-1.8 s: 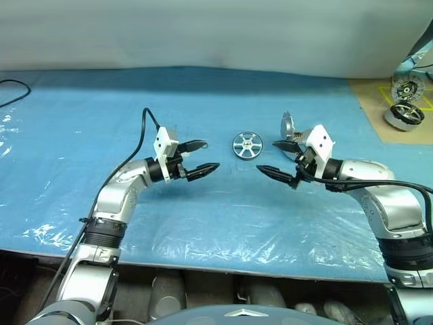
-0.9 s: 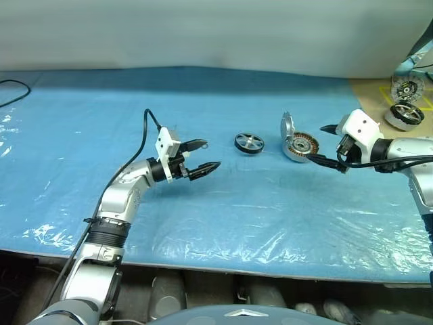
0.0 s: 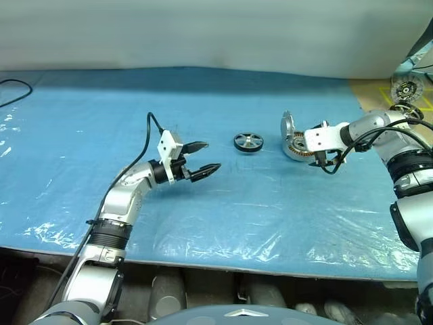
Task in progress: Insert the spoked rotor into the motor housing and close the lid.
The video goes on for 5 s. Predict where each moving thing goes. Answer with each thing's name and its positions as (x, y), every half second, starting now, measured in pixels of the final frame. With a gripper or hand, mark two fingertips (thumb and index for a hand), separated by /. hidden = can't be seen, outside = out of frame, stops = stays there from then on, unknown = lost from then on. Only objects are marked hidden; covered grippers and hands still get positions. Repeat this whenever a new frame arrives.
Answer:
motor housing with hinged lid: (298, 142) (298, 142) (279, 130) (267, 123) (267, 123) (267, 123) (268, 124) stops
right gripper: (308, 134)/(309, 165) (304, 140)/(310, 169) (299, 138)/(306, 167) (279, 122)/(279, 152) (272, 118)/(269, 142) (268, 122)/(262, 141) (272, 124)/(267, 141) (277, 126)/(272, 142) (285, 125)/(283, 142) (278, 125)/(277, 141) (272, 123)/(269, 137)
human hand: outside outside (290, 131)/(289, 126) (342, 169)/(338, 156) outside outside outside outside outside outside outside

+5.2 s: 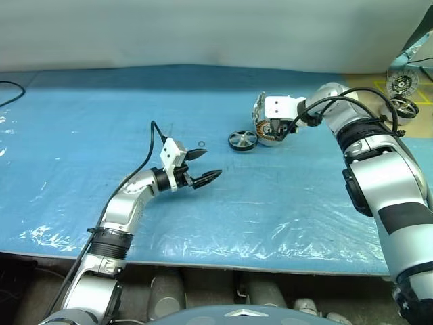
motor housing with hinged lid: (269, 127) (269, 127) (269, 127) (271, 127) (290, 137) (287, 157) (256, 163) (248, 167) (244, 172) stops
left gripper: (207, 150)/(222, 171) (209, 148)/(224, 169) (208, 148)/(223, 169) (207, 150)/(223, 170) (208, 151)/(224, 171) (210, 152)/(225, 172) (211, 154)/(226, 174) (211, 153)/(225, 174) (210, 153)/(225, 174) (212, 160)/(225, 183) (214, 168)/(225, 192)
right gripper: (270, 123)/(267, 135) (277, 127)/(275, 142) (273, 128)/(270, 144) (273, 130)/(270, 145) (292, 140)/(292, 155) (290, 161)/(289, 176) (258, 168)/(254, 183) (251, 166)/(250, 186) (250, 160)/(256, 190) (248, 168)/(256, 192) (246, 176)/(255, 194)

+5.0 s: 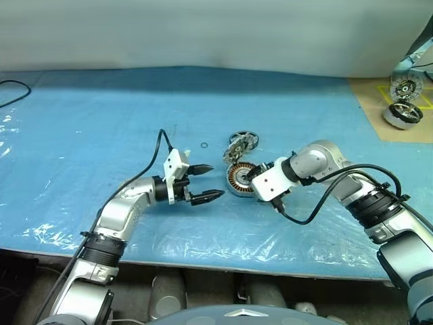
motor housing with hinged lid: (243, 171) (234, 168) (223, 160) (221, 162) (221, 162) (220, 162) (220, 162) (222, 161) (225, 161) (228, 161) (229, 161)
left gripper: (214, 168)/(225, 192) (216, 172)/(226, 196) (219, 173)/(227, 197) (212, 167)/(223, 190) (206, 166)/(215, 190) (205, 167)/(215, 190) (203, 167)/(214, 190) (205, 167)/(216, 190) (205, 167)/(216, 190) (206, 168)/(216, 191) (201, 163)/(213, 184)
right gripper: (246, 176)/(255, 194) (237, 174)/(241, 190) (223, 169)/(223, 184) (227, 169)/(225, 186) (238, 159)/(242, 188) (226, 162)/(239, 184) (221, 165)/(231, 186) (225, 168)/(231, 186) (227, 168)/(232, 186) (230, 168)/(233, 186) (238, 160)/(234, 177)

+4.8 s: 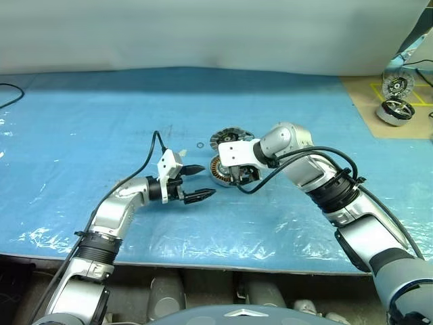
spoked rotor: (240, 140) (243, 141) (245, 141) (248, 141) stops
small ring washer: (201, 145) (203, 145) (204, 145) (207, 145) (209, 145) (210, 145) (211, 145) (207, 147) (203, 149) (216, 160) (232, 162)
left gripper: (206, 168)/(216, 191) (194, 155)/(208, 175) (188, 141)/(204, 157) (194, 136)/(212, 149) (200, 138)/(217, 147) (202, 139)/(218, 146) (206, 142)/(217, 146) (204, 144)/(211, 148) (200, 147)/(205, 151) (215, 157)/(218, 164) (232, 158)/(233, 167)
right gripper: (230, 167)/(230, 183) (250, 149)/(240, 166) (251, 152)/(238, 169) (246, 158)/(233, 175) (250, 159)/(234, 175) (252, 160)/(237, 176) (253, 159)/(238, 176) (253, 158)/(238, 174) (252, 157)/(237, 172) (255, 159)/(242, 176) (255, 175)/(245, 197)

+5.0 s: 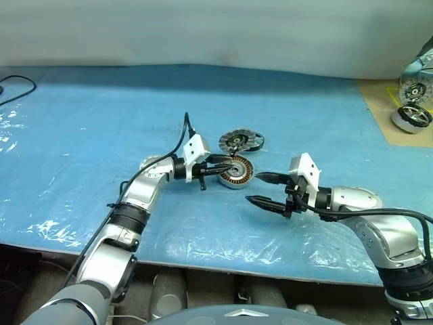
small ring washer: (232, 162) (237, 166) (239, 169) (239, 169) (238, 170) (235, 171) stops
left gripper: (232, 158)/(233, 167) (237, 162)/(239, 169) (239, 165)/(242, 171) (239, 165)/(242, 171) (235, 161)/(239, 172) (230, 157)/(236, 173) (225, 154)/(233, 175) (215, 160)/(223, 179) (206, 165)/(213, 183) stops
right gripper: (255, 175)/(245, 197) (252, 171)/(241, 192) (255, 173)/(243, 194) (256, 174)/(243, 194) (251, 172)/(241, 187) (245, 168)/(239, 178) (237, 169)/(234, 171) (234, 166)/(232, 169) (231, 163)/(230, 165) (228, 163)/(228, 166) (229, 168)/(228, 172)

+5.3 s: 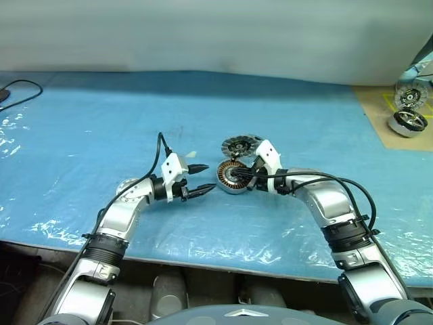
right gripper: (232, 170)/(231, 173) (237, 167)/(236, 170) (237, 149)/(236, 153) (234, 169)/(234, 172) (236, 175)/(235, 178) (228, 172)/(228, 175) (221, 157)/(221, 161) (229, 161)/(229, 174) (229, 169)/(227, 176) (228, 172)/(227, 177) (226, 172)/(225, 177)

